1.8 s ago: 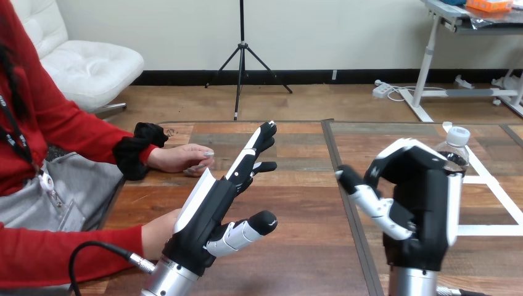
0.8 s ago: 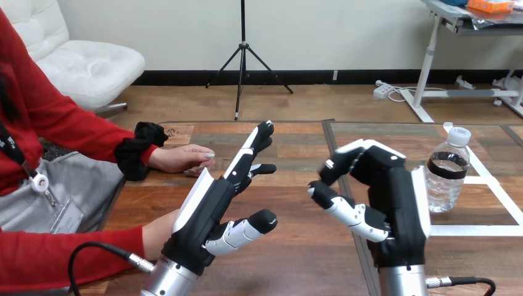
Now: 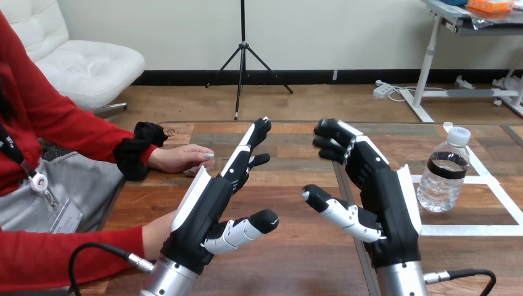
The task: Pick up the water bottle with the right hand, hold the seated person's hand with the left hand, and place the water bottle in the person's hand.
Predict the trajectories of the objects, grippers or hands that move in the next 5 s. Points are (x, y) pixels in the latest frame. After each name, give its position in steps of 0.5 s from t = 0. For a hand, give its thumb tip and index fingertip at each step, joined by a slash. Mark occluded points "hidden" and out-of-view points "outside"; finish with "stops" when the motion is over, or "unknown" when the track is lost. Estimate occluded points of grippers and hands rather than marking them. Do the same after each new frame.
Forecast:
right robot hand: (306, 191)/(318, 128) (310, 186)/(335, 119) (315, 180)/(353, 110) (340, 171)/(395, 98) (371, 154)/(450, 77) (394, 141)/(485, 73) (412, 132)/(510, 74) (411, 131)/(511, 82) (409, 135)/(504, 95) (407, 145)/(493, 114) (404, 153)/(483, 134)

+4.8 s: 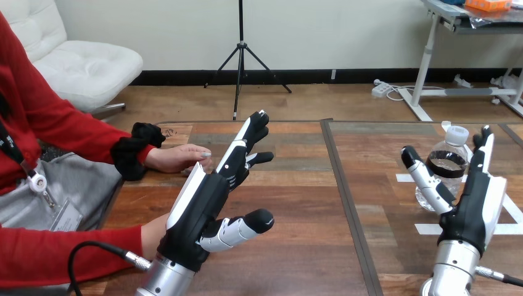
left robot hand: (270, 218)/(264, 113) (271, 221)/(266, 114) (268, 223)/(267, 115) (266, 224)/(269, 119) (264, 226)/(271, 122) (261, 227)/(272, 123) (256, 227)/(269, 124) (251, 228)/(267, 124) (247, 228)/(265, 125) stops
right robot hand: (404, 150)/(487, 128) (403, 157)/(479, 143) (404, 166)/(478, 158) (406, 172)/(476, 168) (406, 173)/(474, 170) (410, 170)/(476, 168) (411, 168)/(477, 168) (412, 166)/(477, 168) (413, 165)/(478, 167) (412, 164)/(476, 166) (410, 162)/(473, 164)

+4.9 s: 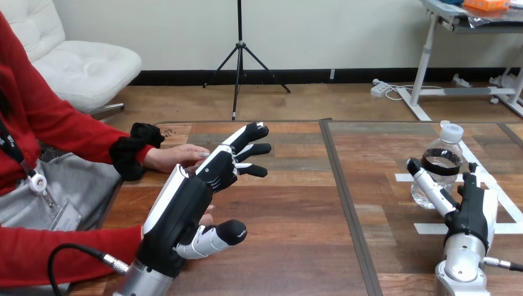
clear water bottle: (438, 168) (438, 168) (436, 167) (436, 167) (436, 167) (436, 167) (436, 167) (435, 167) (432, 167) (426, 168) (415, 167)
left robot hand: (244, 231)/(266, 128) (240, 229)/(262, 127) (236, 231)/(259, 129) (233, 232)/(256, 130) (228, 231)/(251, 130) (227, 236)/(251, 133) (226, 238)/(252, 136) (225, 241)/(251, 139) (226, 244)/(251, 140) (225, 248)/(251, 140) (220, 252)/(249, 143)
right robot hand: (410, 162)/(473, 164) (409, 160)/(471, 164) (409, 159)/(471, 163) (407, 160)/(469, 163) (404, 159)/(466, 162) (402, 157)/(464, 159) (401, 155)/(463, 155) (400, 155)/(464, 153) (400, 165)/(459, 156) (407, 169)/(450, 162) (410, 171)/(438, 169)

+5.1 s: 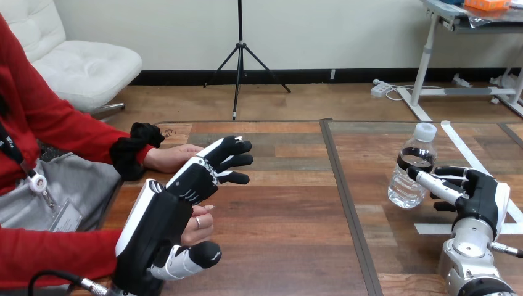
clear water bottle: (413, 167) (413, 167) (412, 166) (407, 163) (403, 159) (400, 153) (403, 147) stops
left robot hand: (219, 253)/(249, 144) (221, 258)/(253, 145) (226, 258)/(258, 144) (229, 256)/(262, 144) (233, 253)/(263, 143) (233, 248)/(264, 140) (236, 247)/(265, 137) (233, 244)/(263, 135) (233, 241)/(263, 134) stops
right robot hand: (410, 171)/(436, 171) (410, 169)/(434, 173) (404, 167)/(428, 171) (395, 164)/(420, 165) (387, 164)/(409, 163) (378, 166)/(404, 156) (377, 163)/(412, 152) (379, 159)/(415, 152) (379, 157)/(412, 152) (379, 157)/(411, 153) (380, 154)/(420, 151)

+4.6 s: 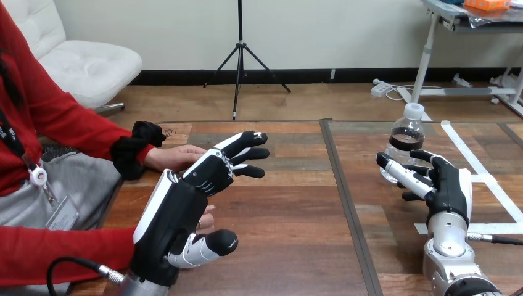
left robot hand: (235, 240)/(266, 137) (236, 240)/(266, 135) (237, 239)/(266, 133) (235, 238)/(266, 134) (233, 239)/(263, 134) (231, 241)/(261, 136) (228, 242)/(260, 136) (228, 243)/(261, 138) (222, 242)/(255, 136) (223, 244)/(252, 136) (222, 247)/(253, 137)
right robot hand: (379, 157)/(411, 153) (380, 153)/(422, 150) (382, 150)/(432, 147) (386, 146)/(445, 143) (389, 142)/(449, 139) (388, 141)/(447, 137) (386, 140)/(445, 137) (388, 134)/(445, 131) (401, 119)/(458, 118) (409, 109)/(468, 108) (412, 105)/(472, 101)

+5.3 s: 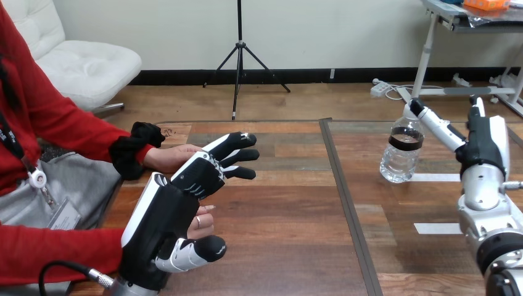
clear water bottle: (403, 145) (403, 145) (403, 145) (403, 145) (403, 145) (403, 145) (403, 145) (403, 145) (401, 145) (398, 146) (390, 153)
left robot hand: (224, 247)/(254, 138) (227, 247)/(258, 141) (230, 248)/(261, 142) (233, 251)/(263, 143) (238, 252)/(266, 144) (241, 254)/(268, 144) (240, 255)/(268, 142) (241, 261)/(267, 145) (242, 267)/(267, 148) (244, 270)/(269, 150) (248, 273)/(266, 150)
right robot hand: (413, 102)/(474, 97) (414, 100)/(479, 86) (405, 100)/(470, 71) (391, 102)/(452, 59) (383, 96)/(438, 51) (376, 101)/(427, 52) (370, 108)/(418, 59) (364, 119)/(410, 70) (359, 128)/(401, 80) (352, 130)/(389, 85) (347, 110)/(379, 88)
person's right hand: (214, 207)/(212, 218) (219, 190)/(233, 196) (199, 158)/(214, 149) (206, 98)/(220, 72) (213, 76)/(227, 48) (206, 81)/(220, 56) (210, 110)/(226, 88) (205, 148)/(220, 134) (201, 183)/(215, 179) (204, 208)/(217, 218) (203, 211)/(214, 222)

